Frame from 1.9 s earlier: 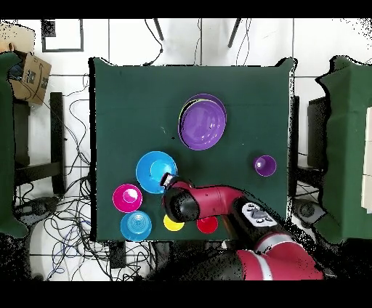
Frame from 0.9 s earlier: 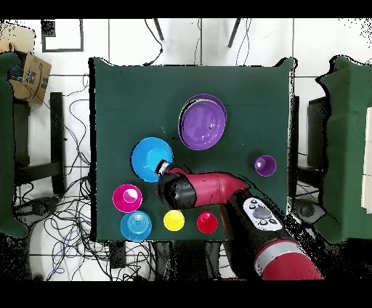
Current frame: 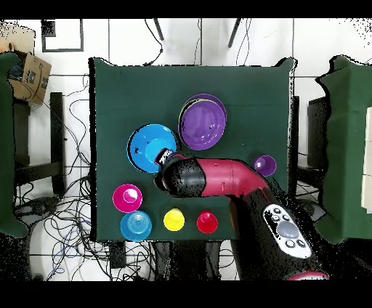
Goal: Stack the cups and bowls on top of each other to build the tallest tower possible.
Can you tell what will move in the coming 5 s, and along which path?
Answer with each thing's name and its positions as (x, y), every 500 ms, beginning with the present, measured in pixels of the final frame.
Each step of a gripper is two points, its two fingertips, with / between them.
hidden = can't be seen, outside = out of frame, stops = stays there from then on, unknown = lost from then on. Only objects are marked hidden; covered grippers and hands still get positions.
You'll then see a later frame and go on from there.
large blue bowl: (152, 148) (158, 139) (169, 127) (174, 125) (174, 129) (172, 133) (178, 137) (191, 136) (193, 133) (180, 128) (162, 125)
gripper: (173, 157)/(173, 157) (181, 153)/(181, 153) (190, 142)/(190, 142) (196, 141)/(196, 141) (193, 142)/(193, 142) (192, 143)/(192, 143) (194, 150)/(194, 150) (210, 149)/(210, 149) (213, 150)/(213, 150) (198, 136)/(198, 136) (178, 133)/(178, 133)

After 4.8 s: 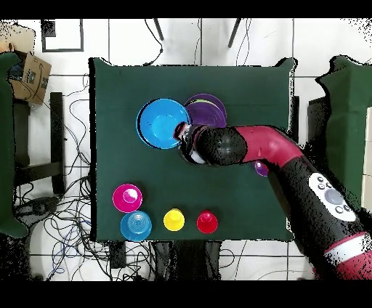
large blue bowl: (163, 123) (159, 131) (172, 126) (186, 128) (189, 120) (190, 117) (188, 114) (185, 113) (190, 110) (208, 114) (227, 124)
purple bowl: (200, 126) (202, 126) (217, 124) (223, 123) stops
light green bowl: (199, 123) (201, 123) (215, 122) (221, 120) (221, 122) (220, 121) (219, 119) (219, 120) (219, 120) hidden (219, 120)
gripper: (181, 132)/(181, 132) (180, 135)/(180, 135) (197, 135)/(197, 135) (206, 137)/(206, 137) (208, 133)/(208, 133) (209, 130)/(209, 130) (208, 126)/(208, 126) (207, 128)/(207, 128) (212, 125)/(212, 125) (228, 132)/(228, 132) (243, 142)/(243, 142)

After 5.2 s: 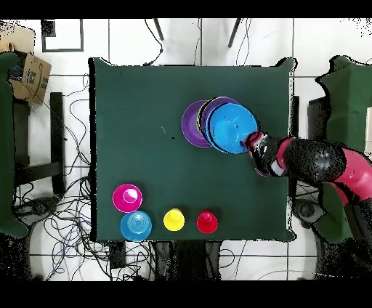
large blue bowl: (232, 128) (230, 133) (209, 124) (185, 116) (174, 113) (171, 113) (175, 113) (180, 114) (188, 113) stops
purple bowl: (223, 123) (223, 123) (210, 122) (193, 114) stops
light green bowl: (219, 120) (219, 120) (209, 120) hidden hidden hidden hidden hidden hidden hidden hidden
gripper: (245, 146)/(245, 146) (238, 144)/(238, 144) (216, 131)/(216, 131) (199, 126)/(199, 126) (192, 119)/(192, 119) (194, 120)/(194, 120) (198, 121)/(198, 121) (201, 122)/(201, 122) (197, 120)/(207, 125) stops

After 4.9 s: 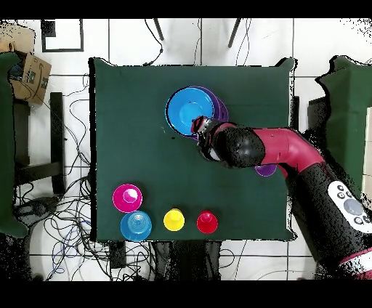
gripper: (197, 120)/(208, 126) (207, 123)/(217, 131) (211, 124)/(223, 132) (214, 122)/(225, 131) (233, 135)/(242, 144) (243, 161)/(251, 169) (240, 175)/(248, 181) (231, 170)/(240, 174) (237, 158)/(245, 163) (249, 156)/(258, 162) (263, 149)/(273, 155)

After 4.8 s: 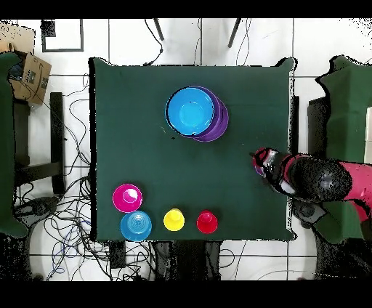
gripper: (258, 153)/(268, 159) (264, 146)/(274, 151) (260, 132)/(270, 137) (250, 116)/(261, 120) (245, 114)/(255, 118) (247, 118)/(258, 122) (249, 118)/(259, 122) (258, 119)/(268, 125) (261, 120)/(272, 126) (256, 130)/(266, 136) (238, 139)/(248, 144)

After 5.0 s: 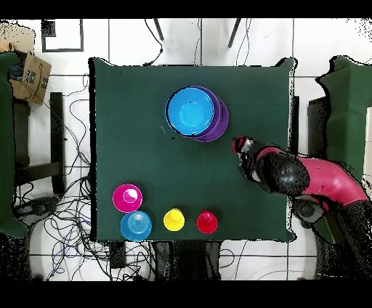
gripper: (238, 139)/(248, 144) (234, 148)/(244, 153) (233, 149)/(243, 154) (233, 148)/(242, 153) (237, 147)/(246, 152) (242, 140)/(250, 146) (249, 141)/(257, 147) (256, 141)/(265, 147) (261, 142)/(270, 148) (252, 145)/(262, 150) (244, 148)/(253, 152)

